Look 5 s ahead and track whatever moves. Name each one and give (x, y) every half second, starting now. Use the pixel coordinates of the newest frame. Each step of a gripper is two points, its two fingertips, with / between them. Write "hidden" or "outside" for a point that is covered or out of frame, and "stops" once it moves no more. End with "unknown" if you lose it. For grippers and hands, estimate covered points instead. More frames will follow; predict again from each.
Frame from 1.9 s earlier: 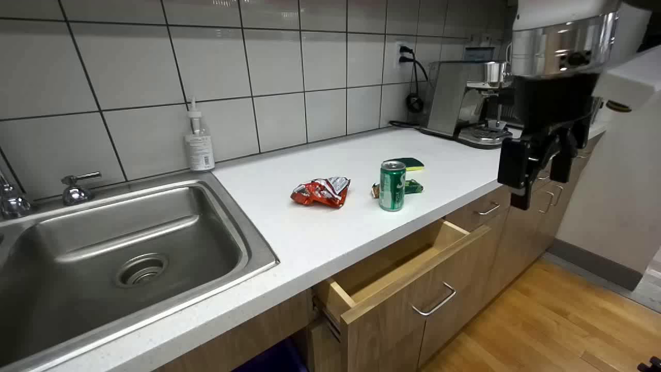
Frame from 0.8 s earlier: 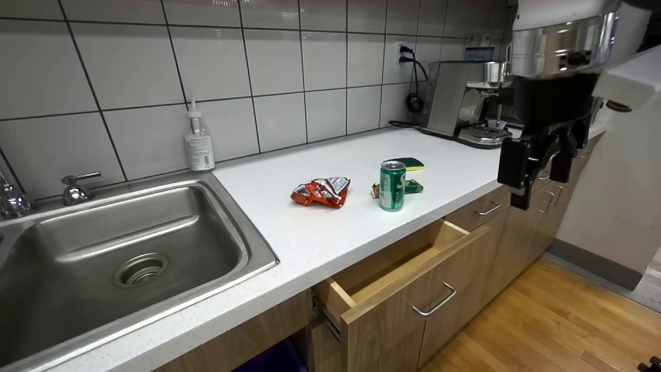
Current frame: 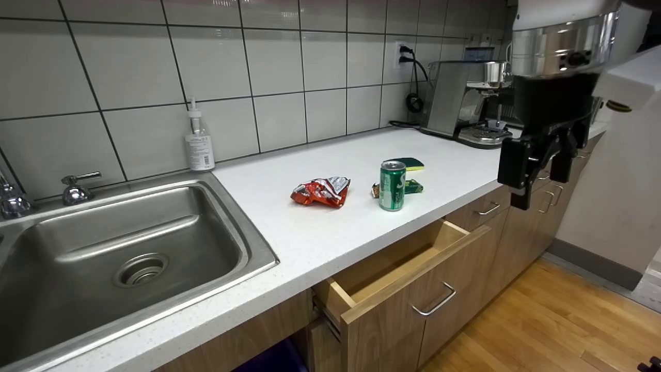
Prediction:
gripper: (555, 180)/(521, 206) (551, 181)/(517, 206) (532, 185)/(499, 208) (516, 190)/(484, 212) (506, 194)/(475, 215) (496, 202)/(466, 224) (483, 207)/(454, 228) (480, 209)/(451, 230) (480, 209)/(451, 230) (480, 209)/(451, 230) (468, 215)/(440, 235)

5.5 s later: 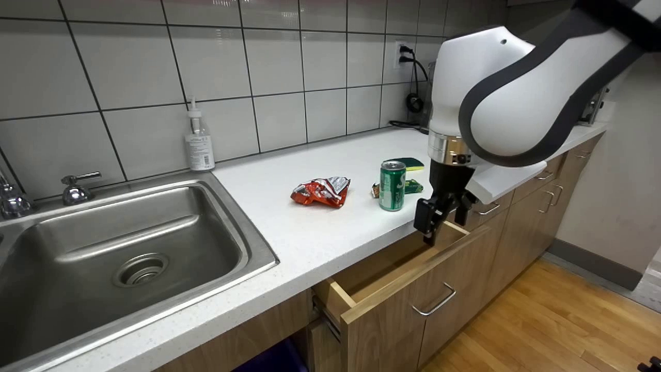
gripper: (458, 223)/(431, 243) (446, 226)/(422, 247) (439, 231)/(415, 251) (436, 238)/(411, 256) (437, 244)/(412, 262) (438, 248)/(413, 266) (441, 251)/(416, 269) (444, 253)/(420, 272) (444, 253)/(420, 272) (445, 254)/(421, 273) (450, 257)/(426, 277)

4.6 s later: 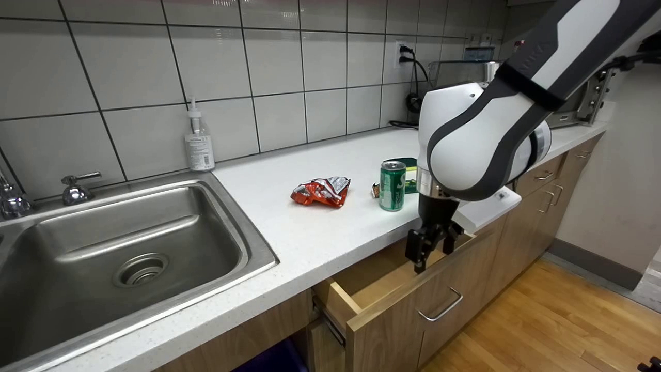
wooden drawer with metal handle: (402, 288) (405, 290) (410, 294) (416, 297) (422, 301) (424, 303) stops
gripper: (446, 254)/(422, 273) (452, 258)/(428, 278) (462, 264)/(438, 285) (474, 273)/(450, 296) (482, 279)/(458, 304) (486, 282)/(462, 307) (491, 287)/(467, 313) (492, 290)/(468, 316) (489, 286)/(465, 312) (485, 266)/(459, 290) (489, 250)/(462, 273)

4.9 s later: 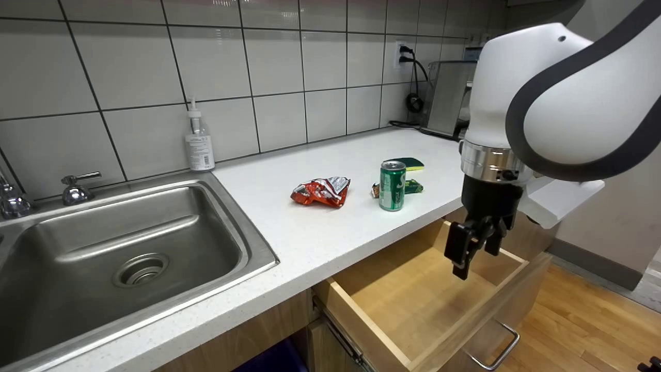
gripper: (488, 253)/(461, 276) (488, 235)/(461, 257) (487, 224)/(460, 246) (481, 209)/(453, 230) (473, 189)/(444, 207) (461, 178)/(432, 193) (445, 171)/(418, 186) (432, 169)/(406, 184) (422, 168)/(397, 183) (414, 168)/(389, 183) (406, 176)/(390, 186)

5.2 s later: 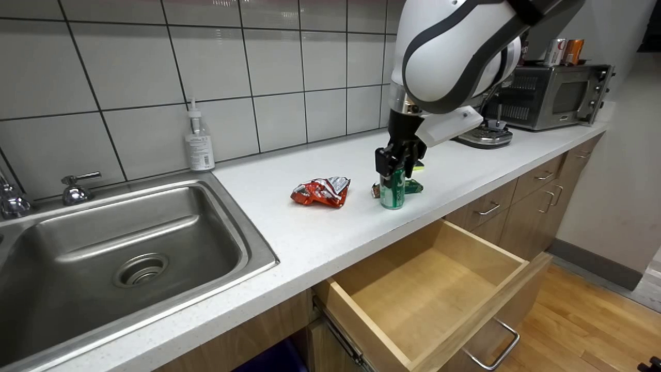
green soda can: (393, 184) (393, 184) (391, 184) (392, 184) (393, 184) (393, 184) (393, 184) (392, 185) (394, 189) (403, 194) (419, 204)
gripper: (405, 176)/(389, 186) (405, 176)/(389, 186) (404, 176)/(388, 186) (408, 171)/(385, 186) (409, 169)/(385, 184) (408, 169)/(385, 183) (404, 174)/(388, 184) (403, 174)/(387, 184) (402, 176)/(387, 187) (413, 181)/(398, 194) (431, 191)/(414, 204)

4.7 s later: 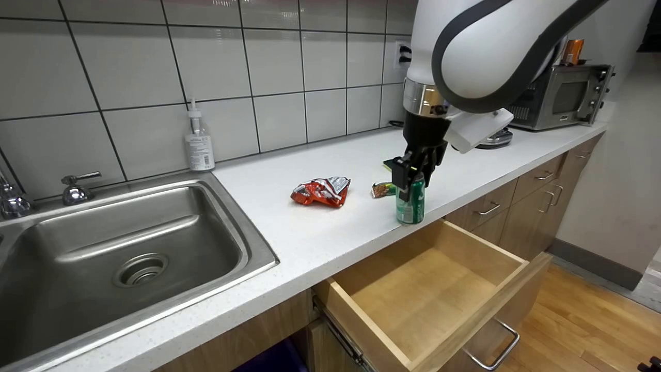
green soda can: (410, 197) (427, 210) (436, 228) (442, 244) (440, 252) (435, 257) (431, 263) (427, 268) (424, 272) stops
gripper: (421, 185)/(405, 198) (440, 197)/(422, 210) (453, 218)/(434, 231) (455, 231)/(436, 245) (453, 239)/(435, 253) (452, 247)/(434, 261) (445, 251)/(428, 264) (437, 254)/(420, 266) (435, 260)/(418, 273) (434, 260)/(417, 274) (436, 253)/(411, 273)

